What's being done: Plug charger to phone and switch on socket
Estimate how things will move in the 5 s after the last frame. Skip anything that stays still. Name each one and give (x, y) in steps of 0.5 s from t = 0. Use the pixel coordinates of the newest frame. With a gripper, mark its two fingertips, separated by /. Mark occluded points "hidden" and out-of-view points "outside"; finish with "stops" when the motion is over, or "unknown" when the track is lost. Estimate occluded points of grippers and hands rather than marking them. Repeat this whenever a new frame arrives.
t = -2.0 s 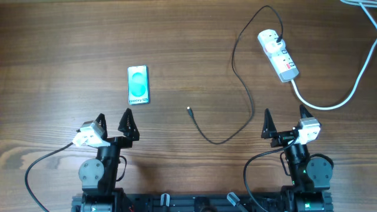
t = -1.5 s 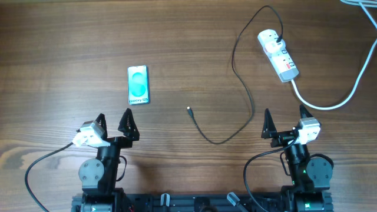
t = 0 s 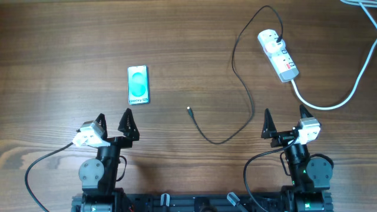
robot's left gripper: (103, 114)/(128, 109) (103, 114)/(128, 109) (103, 114)/(128, 109) (104, 113)/(129, 109) (115, 103)/(140, 96) (124, 112)/(148, 97) (136, 106)/(136, 106) (136, 108)/(137, 107) (137, 109)/(137, 109) (134, 114)/(135, 114) (132, 118)/(142, 112)

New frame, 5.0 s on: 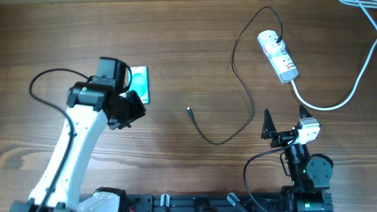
robot's left gripper: (132, 118)/(142, 112) (129, 126)/(152, 113) (127, 119)/(153, 105) (128, 113)/(153, 100) (129, 115)/(154, 102) (129, 115)/(153, 102) (129, 114)/(153, 101) (127, 106)/(151, 93) (123, 101)/(147, 89) (125, 105)/(149, 94) (127, 106)/(150, 94)

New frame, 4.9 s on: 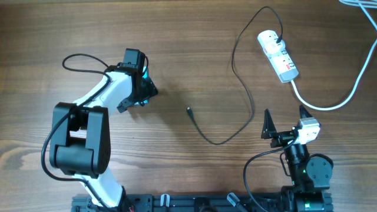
phone with blue screen: (138, 85) (138, 85) (138, 85) (138, 85) (143, 86) (147, 104) stops
robot's left gripper: (126, 106)/(150, 94) (129, 106)/(153, 95) (126, 99)/(149, 88) (131, 94)/(154, 87) (136, 93)/(154, 90) (140, 113)/(158, 107) (140, 109)/(164, 100) (140, 109)/(162, 98) (139, 111)/(161, 102) (139, 112)/(159, 105) (141, 112)/(158, 106)
robot's right gripper: (267, 110)/(299, 106) (267, 110)/(299, 106) (267, 110)/(299, 106) (267, 110)/(299, 106) (267, 110)/(299, 106) (267, 110)/(299, 106) (267, 110)/(299, 106) (267, 110)/(299, 106) (267, 110)/(299, 106) (267, 109)/(299, 104) (252, 118)/(279, 107)

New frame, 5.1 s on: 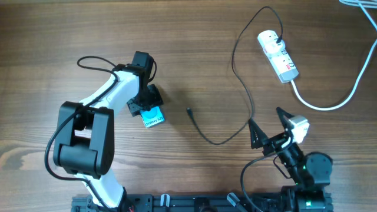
phone with blue screen: (148, 107) (166, 107) (170, 107) (174, 110) (175, 111) (178, 113) (180, 112) (180, 99) (179, 92) (178, 88) (178, 88)
robot's left gripper: (143, 112)/(159, 106) (160, 111)/(175, 104) (162, 111)/(177, 106) (168, 114)/(184, 111) (169, 113)/(184, 112) (173, 115)/(188, 115) (171, 115)/(191, 115) (174, 99)/(187, 98) (185, 93)/(189, 91) stops
robot's right gripper: (250, 119)/(275, 108) (242, 72)/(261, 68) (196, 91)/(209, 92) (179, 97)/(191, 100) (180, 96)/(187, 99) (184, 103)/(186, 104) (184, 104)/(185, 104) (184, 86)/(184, 86) (182, 77)/(182, 77) stops

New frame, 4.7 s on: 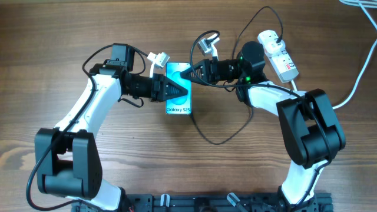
phone with blue screen: (178, 88) (178, 88) (178, 88) (169, 91) (151, 98) (154, 106) (155, 110) (155, 110) (159, 100) (155, 85) (149, 81)
robot's left gripper: (187, 92)/(187, 92) (186, 93)/(187, 92) (185, 92)/(186, 92) (175, 95)/(175, 94) (154, 102)/(155, 102) (154, 113)/(155, 113) (152, 113)/(157, 112) (153, 113)/(155, 112) (162, 104)/(163, 104) (161, 86)/(161, 86) (153, 82)/(153, 81)
robot's right gripper: (182, 76)/(182, 77) (181, 71)/(181, 76) (181, 75)/(182, 79) (180, 80)/(185, 87) (187, 99)/(199, 105) (188, 101)/(202, 106) (188, 101)/(202, 106) (188, 101)/(202, 106) (200, 97)/(217, 99) (193, 111)/(203, 106) (195, 118)/(200, 114)

